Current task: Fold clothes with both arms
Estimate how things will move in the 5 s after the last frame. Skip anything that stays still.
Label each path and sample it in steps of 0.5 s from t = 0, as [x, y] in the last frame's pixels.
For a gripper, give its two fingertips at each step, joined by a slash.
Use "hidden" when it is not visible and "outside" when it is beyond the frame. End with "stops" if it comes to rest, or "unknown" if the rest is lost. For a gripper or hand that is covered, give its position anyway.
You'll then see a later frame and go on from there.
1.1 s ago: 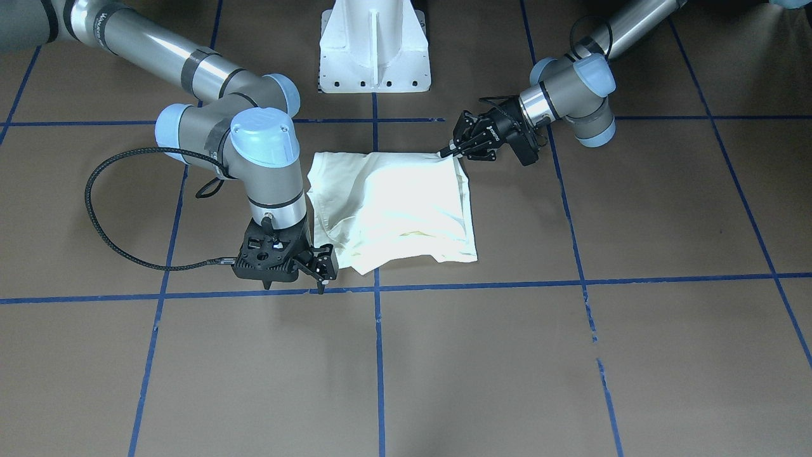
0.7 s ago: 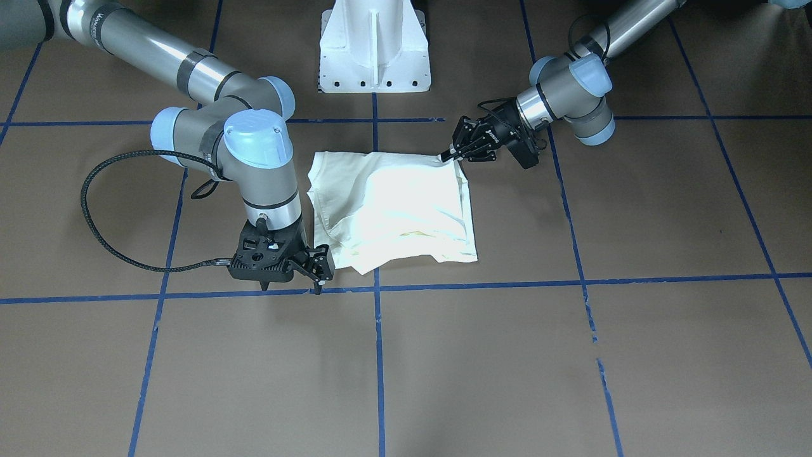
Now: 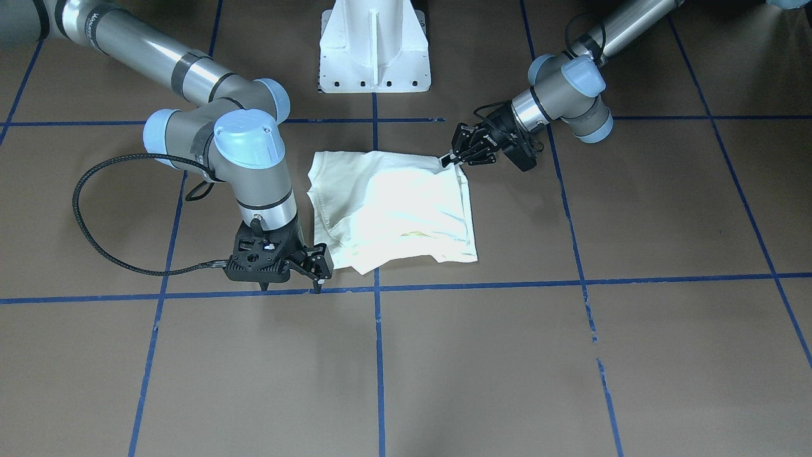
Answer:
robot's left gripper: [443, 166]/[442, 165] [449, 160]/[437, 148] [454, 154]/[430, 132] [430, 157]/[404, 137] [443, 166]/[417, 150] [449, 169]/[423, 154] [454, 170]/[425, 155] [498, 151]/[455, 138] [664, 167]/[607, 153] outside outside
robot's right gripper: [317, 290]/[269, 288] [317, 288]/[268, 286] [317, 288]/[268, 286] [315, 289]/[266, 287] [315, 289]/[266, 287] [313, 290]/[265, 287] [302, 291]/[251, 289] [199, 270]/[139, 275] outside outside outside

